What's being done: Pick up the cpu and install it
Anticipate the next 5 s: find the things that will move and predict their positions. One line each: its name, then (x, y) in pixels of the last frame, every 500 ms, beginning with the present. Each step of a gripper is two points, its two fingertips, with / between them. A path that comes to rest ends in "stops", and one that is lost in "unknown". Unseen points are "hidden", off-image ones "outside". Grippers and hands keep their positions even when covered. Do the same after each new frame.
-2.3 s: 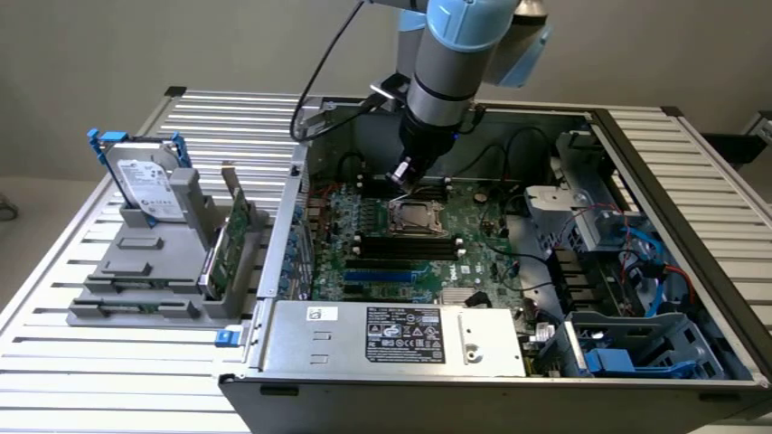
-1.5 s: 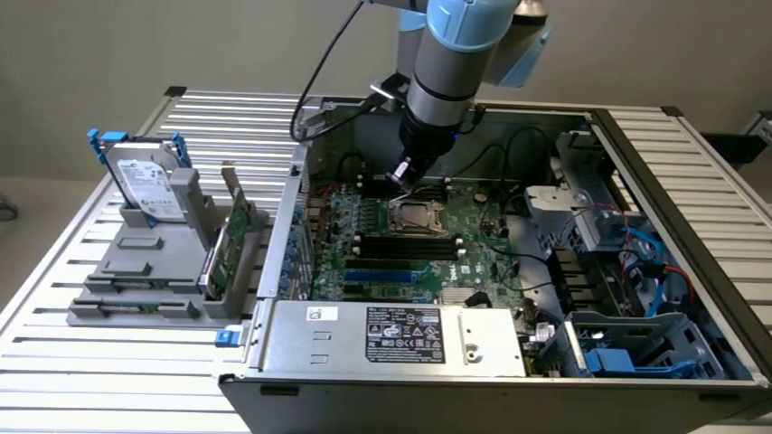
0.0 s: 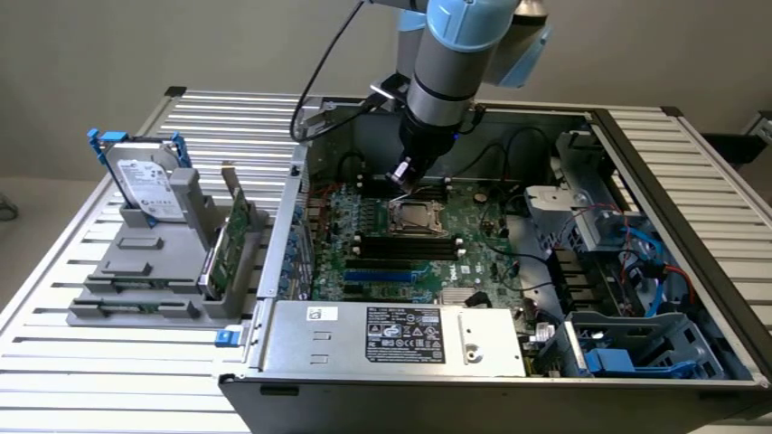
gripper: (408, 189)/(408, 190) (408, 189)/(408, 189) (407, 187)/(407, 188) (406, 187)/(406, 187) (406, 188)/(406, 188) (406, 186)/(406, 186) (406, 185)/(406, 185) (404, 182)/(404, 182) (396, 178)/(396, 178) stops

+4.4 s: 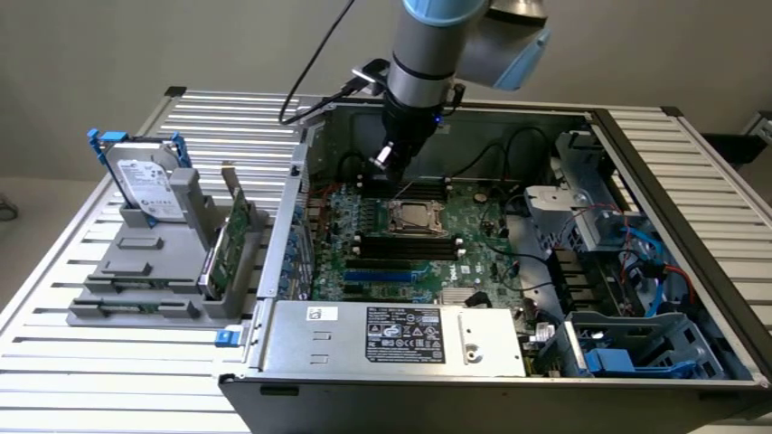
gripper: (394, 178)/(394, 178) (396, 181)/(396, 181) (402, 183)/(401, 183) (405, 183)/(405, 184) (406, 181)/(406, 181) (404, 181)/(404, 181) (405, 182)/(404, 182) (408, 183)/(408, 183) stops

